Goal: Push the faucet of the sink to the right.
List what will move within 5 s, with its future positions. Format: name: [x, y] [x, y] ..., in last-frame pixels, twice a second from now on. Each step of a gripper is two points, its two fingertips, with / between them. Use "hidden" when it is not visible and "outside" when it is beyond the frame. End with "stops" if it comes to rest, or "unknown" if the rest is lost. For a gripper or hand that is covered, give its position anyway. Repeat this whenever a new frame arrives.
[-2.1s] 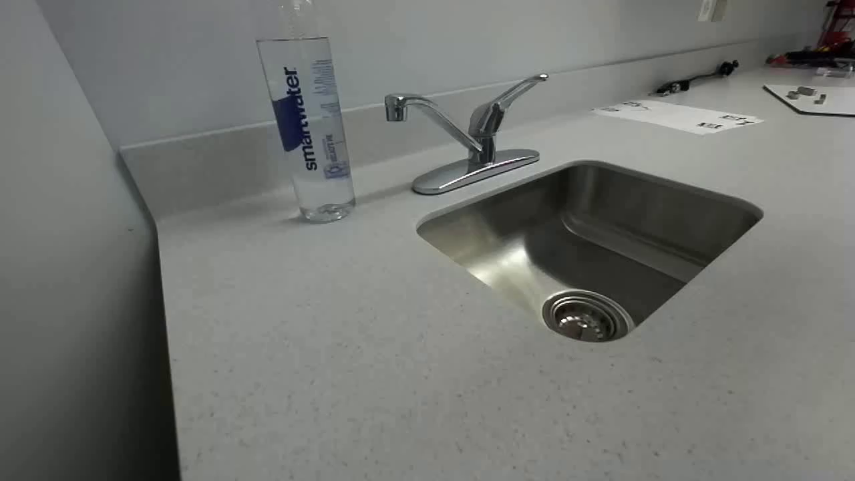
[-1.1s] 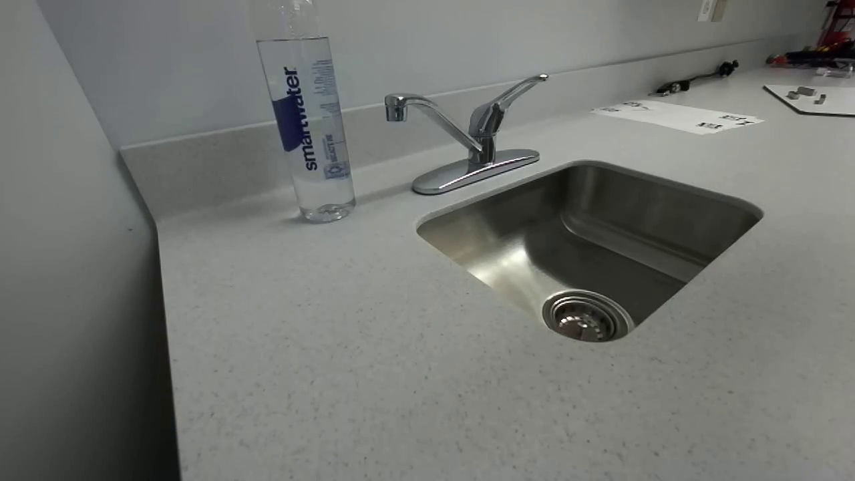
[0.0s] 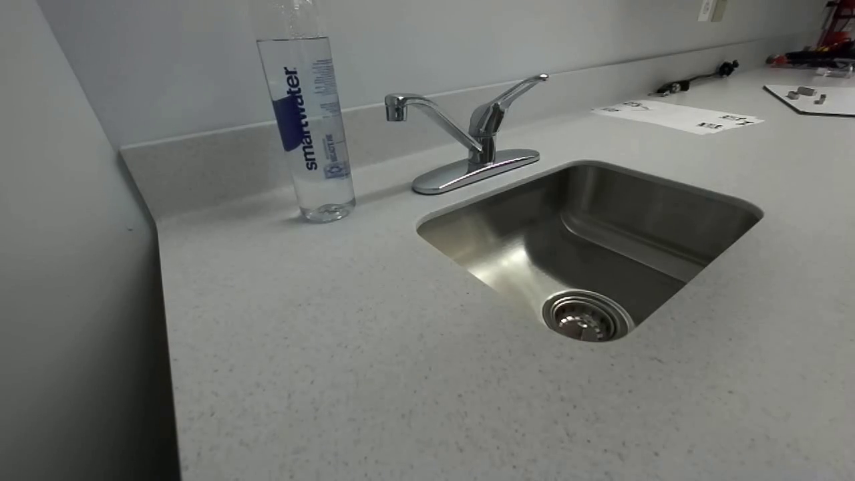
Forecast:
gripper: outside [791, 56]/[808, 45] [683, 63]/[681, 59] [653, 61]/[647, 60] [653, 61]/[647, 61] [620, 91]/[611, 94] [508, 115]/[483, 123] [442, 99]/[406, 102] [408, 80]/[367, 77] [409, 118]/[369, 122] [418, 122]/[379, 125]

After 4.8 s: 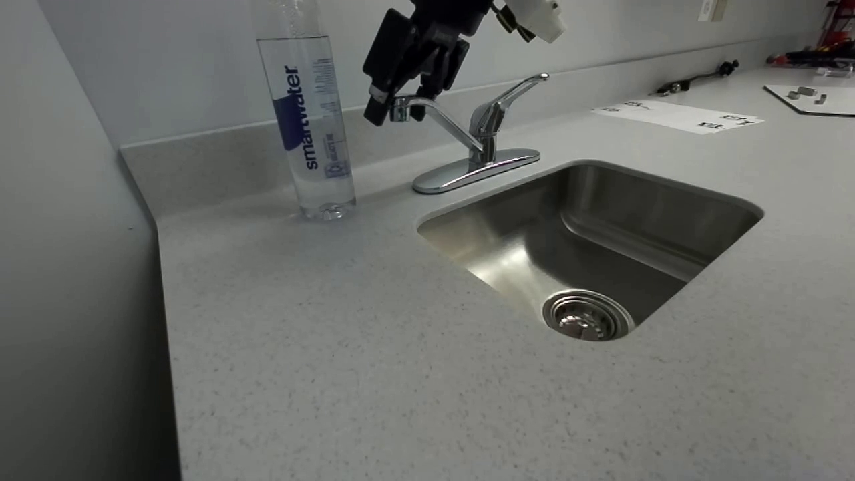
chrome faucet spout: [436, 118] [459, 121] [508, 119] [527, 115] [547, 112] [565, 108] stops
gripper: [412, 120]/[373, 124] [435, 124]/[399, 128] [479, 125]/[447, 131] [533, 118]/[506, 125] [559, 112]/[535, 118] [567, 107]/[543, 113] [549, 68]/[525, 61] [538, 9]/outside outside outside outside

